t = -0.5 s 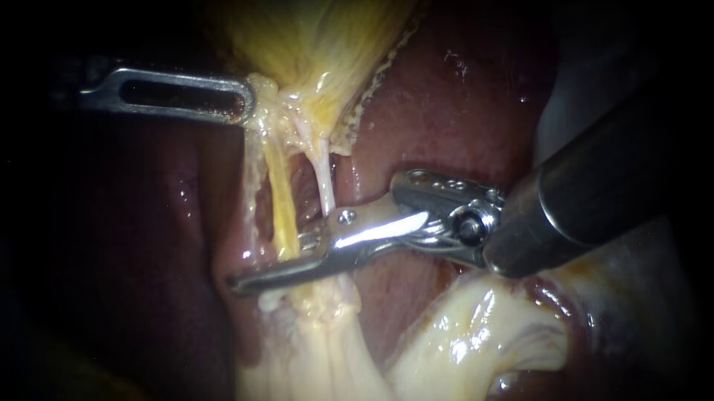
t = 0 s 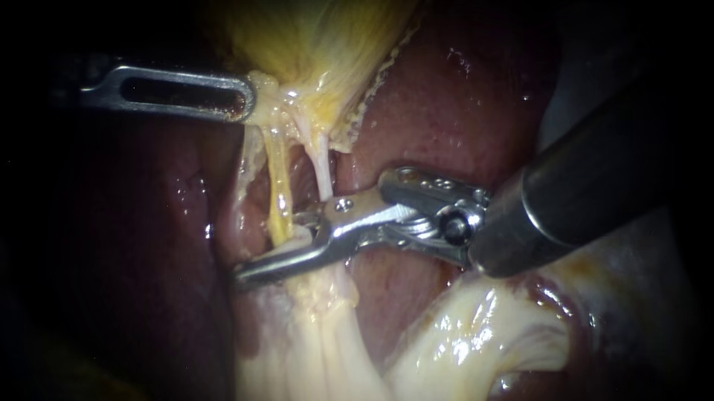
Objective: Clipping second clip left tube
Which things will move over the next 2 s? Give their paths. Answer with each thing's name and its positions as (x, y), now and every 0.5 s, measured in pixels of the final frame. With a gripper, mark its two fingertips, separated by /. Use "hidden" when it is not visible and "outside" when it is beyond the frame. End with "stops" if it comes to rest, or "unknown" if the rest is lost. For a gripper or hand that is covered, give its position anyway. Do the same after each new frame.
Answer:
white surgical clip: (279, 248) (309, 236) (312, 251) (300, 270) (292, 282)
yellow tube: (279, 193) (287, 193) (288, 198) (283, 206) (280, 211)
right gripper: (235, 275)/(262, 232) (270, 267)/(281, 222) (273, 284)/(279, 237) (263, 309)/(259, 258) (257, 324)/(248, 271)

